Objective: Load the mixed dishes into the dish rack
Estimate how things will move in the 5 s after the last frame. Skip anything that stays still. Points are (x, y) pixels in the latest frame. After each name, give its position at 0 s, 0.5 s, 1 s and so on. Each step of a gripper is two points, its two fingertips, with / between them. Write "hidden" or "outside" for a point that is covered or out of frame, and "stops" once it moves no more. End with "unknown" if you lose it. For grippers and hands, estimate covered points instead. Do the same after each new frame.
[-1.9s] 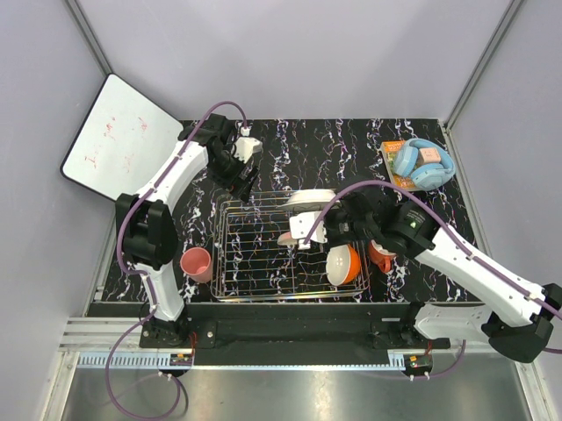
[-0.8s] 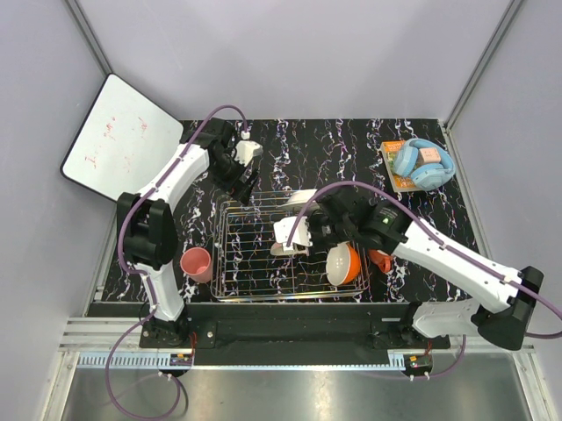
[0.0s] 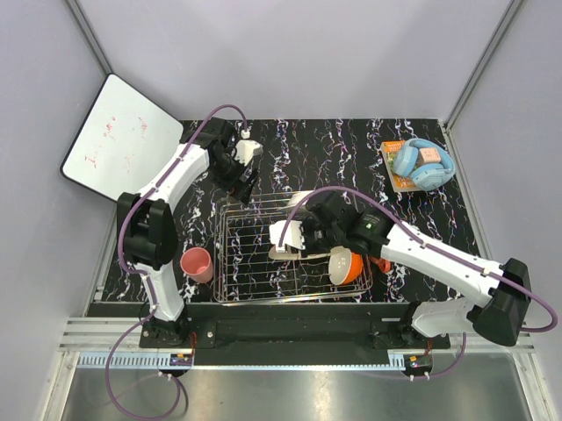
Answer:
wire dish rack: (292, 247) (292, 247) (292, 247) (292, 245) (287, 238) (282, 228) (287, 223) (292, 218) stops
pink plate: (306, 253) (306, 257) (305, 249) (305, 253) (301, 248) (295, 238) (301, 232) (306, 226) stops
pink cup: (197, 265) (197, 265) (197, 265) (197, 265) (196, 265) (180, 260) (155, 251) (157, 245) (158, 244) (156, 251) (155, 258)
orange bowl: (346, 266) (346, 266) (346, 266) (345, 264) (338, 260) (332, 253) (338, 244) (343, 237) stops
white plate: (314, 202) (314, 202) (314, 202) (314, 201) (314, 196) (314, 190) (316, 184) (317, 178) stops
green bowl: hidden hidden hidden hidden hidden (335, 217) (338, 208) (340, 201) stops
robot's left gripper: (228, 189)/(248, 203) (228, 186)/(248, 200) (231, 182)/(251, 195) (234, 186)/(254, 199) (241, 177)/(262, 188) (242, 173)/(264, 183) (243, 172)/(265, 180) (233, 167)/(257, 177) (156, 172)/(188, 179) (119, 242)/(151, 240) (130, 252)/(156, 247)
robot's right gripper: (301, 245)/(301, 240) (308, 262)/(306, 228) (321, 240)/(326, 203) (326, 234)/(334, 198) (332, 209)/(351, 178) (334, 198)/(358, 170) (332, 199)/(356, 173) (329, 200)/(354, 173) (332, 200)/(357, 175) (334, 200)/(360, 176) (337, 199)/(364, 175)

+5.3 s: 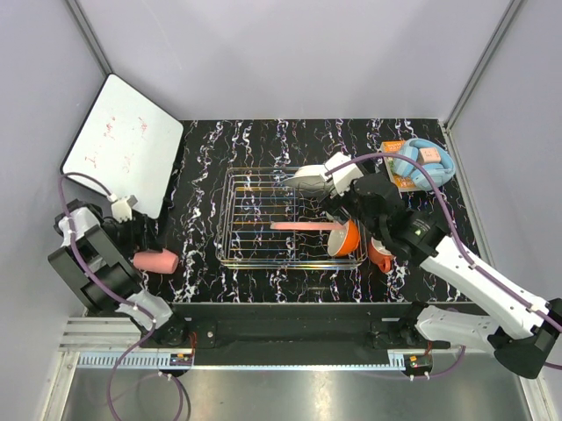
pink cup: (155, 261) (159, 270) (170, 232) (221, 156) (236, 133) (247, 132) (255, 140) (258, 141) (255, 144) (263, 150) (260, 155)
robot's left gripper: (142, 254)/(161, 249) (165, 257)/(166, 256) (181, 219)/(181, 219) (227, 149)/(228, 150) (234, 110)/(234, 110) (244, 124)/(243, 123) (254, 131)/(254, 131) (255, 131)/(255, 131) (255, 131)/(252, 131) (212, 140)/(214, 137) (188, 177)/(210, 175)
robot's right gripper: (336, 198)/(363, 174) (334, 199)/(361, 175) (326, 191)/(355, 169) (291, 167)/(319, 161) (275, 144)/(282, 156) (274, 131)/(272, 145) (271, 130)/(269, 144) (266, 132)/(265, 146) (262, 134)/(263, 146) (265, 142)/(277, 152) (256, 146)/(277, 146)

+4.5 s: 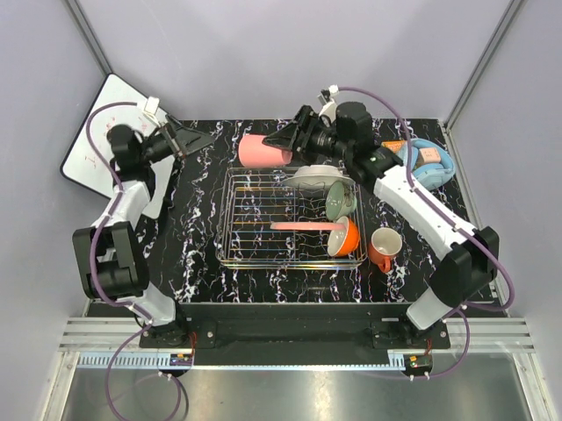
pink cup: (264, 151) (260, 155) (261, 178) (255, 196) (255, 201) (256, 205) (254, 203) stops
robot's left gripper: (210, 141)/(215, 137) (185, 178)/(207, 176) (180, 194)/(205, 195) (196, 207)/(221, 214) (196, 215)/(221, 225) (200, 222)/(224, 233) (200, 222)/(224, 233) (200, 222)/(224, 233) (200, 220)/(224, 231) (199, 211)/(223, 222) (190, 197)/(216, 206)
robot's right gripper: (265, 142)/(277, 151) (255, 148)/(276, 147) (252, 174)/(273, 168) (245, 192)/(264, 184) (246, 198)/(265, 190) (244, 200)/(263, 192) (243, 197)/(261, 189) (242, 196)/(260, 187) (244, 200)/(269, 188) (258, 187)/(287, 173) (381, 199)/(413, 215)

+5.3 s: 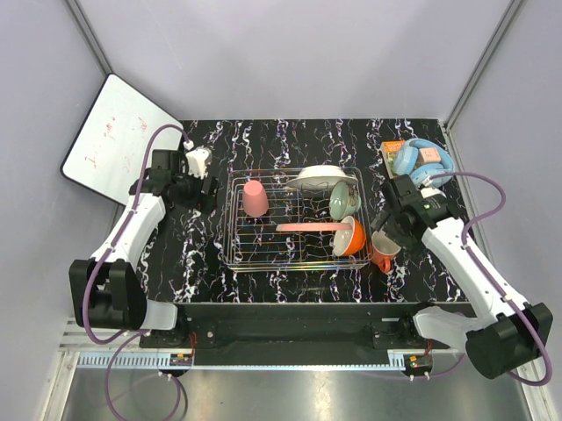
orange mug: (385, 248) (385, 248) (386, 246) (401, 230) (357, 186) (315, 154) (287, 144) (262, 150) (256, 154) stops
robot's left gripper: (190, 196)/(216, 205) (190, 195)/(216, 204) (191, 195)/(217, 205) (199, 165)/(224, 175) (241, 150)/(243, 151) (247, 158)/(245, 161) (261, 161)/(257, 167) (260, 161)/(257, 166) (261, 161)/(259, 166) (260, 160)/(259, 163) (259, 158)/(258, 160)
robot's right gripper: (381, 230)/(408, 249) (393, 250)/(405, 260) (401, 253)/(401, 253) (413, 245)/(413, 245) (373, 185)/(373, 185) (323, 147)/(323, 147) (290, 152)/(290, 152) (270, 157)/(270, 157) (265, 162)/(265, 162) (264, 163)/(264, 163) (260, 157)/(262, 177)

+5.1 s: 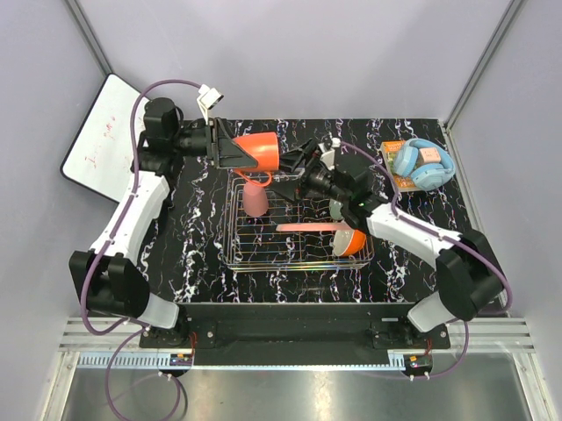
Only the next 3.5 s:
orange mug: (255, 153) (244, 193) (244, 219) (252, 226) (252, 234) (253, 234) stops
robot's left gripper: (258, 158)/(257, 161) (235, 188)/(247, 196) (231, 215)/(247, 230) (239, 220)/(256, 235) (241, 229)/(257, 243) (243, 228)/(259, 243) (241, 226)/(260, 245) (234, 211)/(255, 231)
robot's right gripper: (266, 161)/(269, 184) (331, 116)/(334, 136) (347, 120)/(356, 138) (346, 125)/(356, 144) (346, 127)/(357, 147) (345, 131)/(356, 150) (345, 133)/(356, 152) (345, 143)/(360, 160)

